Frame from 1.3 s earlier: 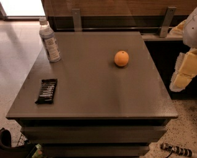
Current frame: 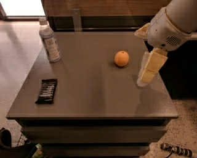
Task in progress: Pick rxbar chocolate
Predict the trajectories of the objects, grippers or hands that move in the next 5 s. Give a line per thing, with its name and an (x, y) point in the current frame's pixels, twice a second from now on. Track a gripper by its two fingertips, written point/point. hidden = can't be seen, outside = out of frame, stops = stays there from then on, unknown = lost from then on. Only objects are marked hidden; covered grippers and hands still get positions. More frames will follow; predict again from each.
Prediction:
robot gripper: (141, 84)/(135, 33) (116, 86)/(111, 41) (95, 89)/(94, 49) (84, 92)/(87, 51) (76, 92)/(82, 52) (71, 92)/(78, 52) (65, 94)/(73, 55) (53, 102)/(62, 62) (43, 108)/(53, 68) (36, 112)/(48, 72) (34, 113)/(46, 73)

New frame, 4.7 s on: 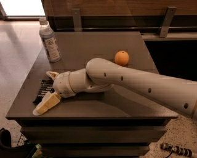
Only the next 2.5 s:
black RXBAR chocolate bar: (46, 92) (44, 93) (41, 94) (40, 95) (40, 95) (44, 88)
robot gripper: (35, 113)/(47, 73) (34, 112)/(44, 75) (32, 108)/(39, 79) (31, 105)/(37, 83) (32, 104)/(36, 83) (36, 97)/(39, 76)

